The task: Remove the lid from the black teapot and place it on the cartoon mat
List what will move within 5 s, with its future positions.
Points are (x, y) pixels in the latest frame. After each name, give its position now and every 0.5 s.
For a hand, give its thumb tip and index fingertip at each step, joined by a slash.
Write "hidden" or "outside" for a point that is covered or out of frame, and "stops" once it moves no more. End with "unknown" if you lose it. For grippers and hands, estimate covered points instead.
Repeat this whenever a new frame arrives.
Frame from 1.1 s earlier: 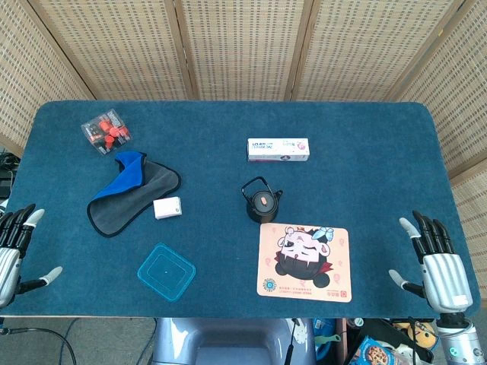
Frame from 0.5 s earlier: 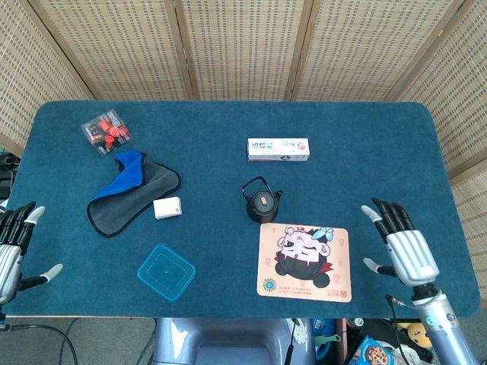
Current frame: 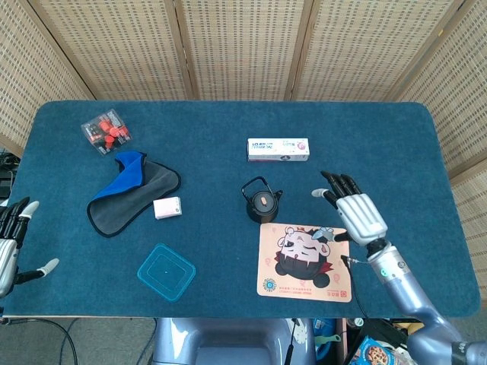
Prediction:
black teapot lid: (263, 202) (263, 202) (263, 202) (263, 202) (263, 202) (263, 202) (264, 201) (265, 201) (266, 200) (270, 200) (289, 213)
left robot hand: (58, 260)/(38, 202) (55, 256)/(34, 198) (54, 254)/(33, 196) (52, 253)/(31, 195) (51, 252)/(29, 195) (50, 252)/(28, 195) (50, 252)/(28, 195) (50, 252)/(28, 195) (50, 252)/(28, 195) (51, 253)/(29, 196) (55, 255)/(34, 197)
right robot hand: (322, 233)/(313, 194) (286, 219)/(282, 192) (261, 213)/(261, 191) (258, 209)/(260, 192) (258, 207)/(261, 193) (260, 206)/(262, 194) (263, 204)/(264, 195) (265, 204)/(266, 196) (265, 203)/(266, 196) (270, 202)/(269, 195) (290, 216)/(287, 209)

